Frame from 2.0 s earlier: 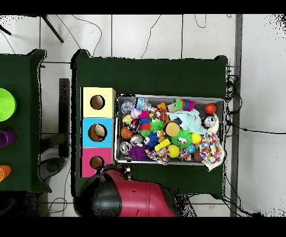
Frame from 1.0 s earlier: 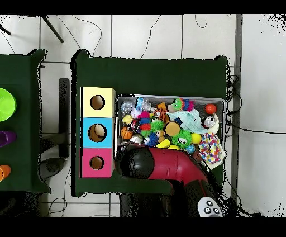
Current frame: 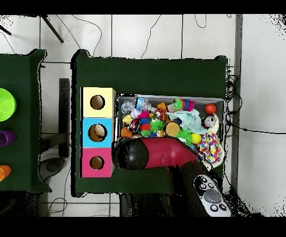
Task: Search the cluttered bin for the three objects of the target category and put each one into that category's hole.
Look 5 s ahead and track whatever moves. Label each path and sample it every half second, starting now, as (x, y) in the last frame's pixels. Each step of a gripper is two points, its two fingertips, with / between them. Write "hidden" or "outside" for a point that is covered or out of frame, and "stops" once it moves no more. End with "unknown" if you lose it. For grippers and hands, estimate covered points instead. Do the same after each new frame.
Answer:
gripper: (121, 144)/(131, 142) (123, 134)/(133, 132) (123, 124)/(132, 122) (116, 113)/(126, 110) (115, 106)/(124, 103) (117, 101)/(127, 98) (123, 99)/(132, 96) (131, 99)/(140, 96) (136, 100)/(146, 98) (138, 103)/(147, 101) (138, 109)/(147, 106)

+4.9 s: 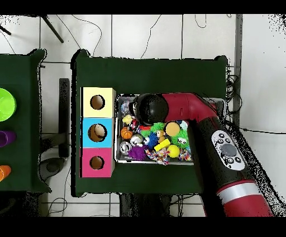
gripper: (138, 107)/(147, 105) (137, 113)/(146, 110) (136, 116)/(145, 114) (135, 120)/(144, 118) (131, 123)/(140, 121) (128, 123)/(136, 121) (125, 121)/(134, 119) (123, 118)/(131, 116) (121, 118)/(130, 116) (123, 118)/(131, 115) (123, 117)/(132, 114)

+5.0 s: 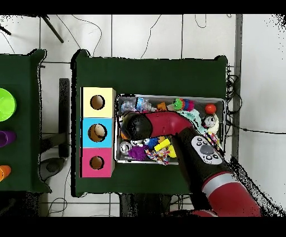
gripper: (123, 117)/(132, 114) (123, 115)/(131, 112) (126, 117)/(134, 114) (128, 120)/(136, 117) (129, 121)/(136, 118) (129, 120)/(137, 117) (132, 120)/(140, 117) (132, 119)/(140, 117) (131, 119)/(139, 117) (129, 119)/(136, 117) (123, 119)/(131, 116)

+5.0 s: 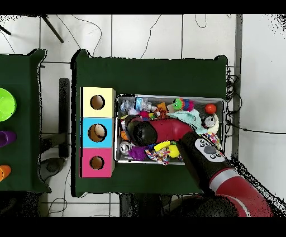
gripper: (123, 119)/(131, 117) (122, 119)/(130, 116) (122, 119)/(130, 116) (123, 118)/(130, 116) (123, 118)/(131, 115) (123, 118)/(131, 115) (124, 118)/(131, 115) (124, 119)/(132, 115) (127, 120)/(135, 116) (130, 121)/(138, 117) (133, 120)/(140, 117)

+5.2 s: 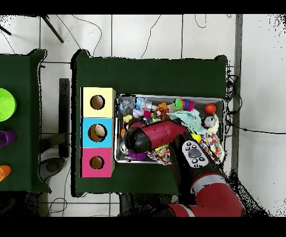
gripper: (133, 120)/(141, 117) (134, 120)/(142, 117) (135, 120)/(142, 117) (134, 120)/(142, 117) (133, 121)/(141, 118) (131, 123)/(139, 121) (127, 125)/(135, 122) (124, 124)/(132, 122) (123, 124)/(130, 121) stops

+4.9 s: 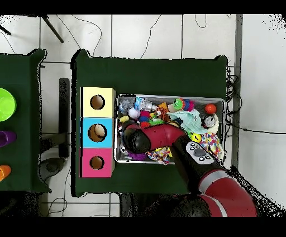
clear plastic bottle with blue label: (137, 105) (137, 105) (137, 105) (137, 105) (137, 105) (137, 105) (137, 105) (138, 105) (141, 104) (144, 103) (144, 103)
yellow toy duck: (124, 119) (124, 119) (124, 118) (124, 118) (124, 118) (124, 118) (124, 118) (124, 117) (124, 116) (126, 113) (126, 113)
gripper: (123, 123)/(130, 120) (123, 123)/(130, 120) (123, 123)/(130, 119) (123, 122)/(130, 118) (123, 121)/(130, 117) (123, 121)/(131, 117) (123, 120)/(130, 116) (123, 119)/(130, 116) (127, 116)/(127, 116) (128, 113)/(128, 113) (128, 112)/(128, 112)

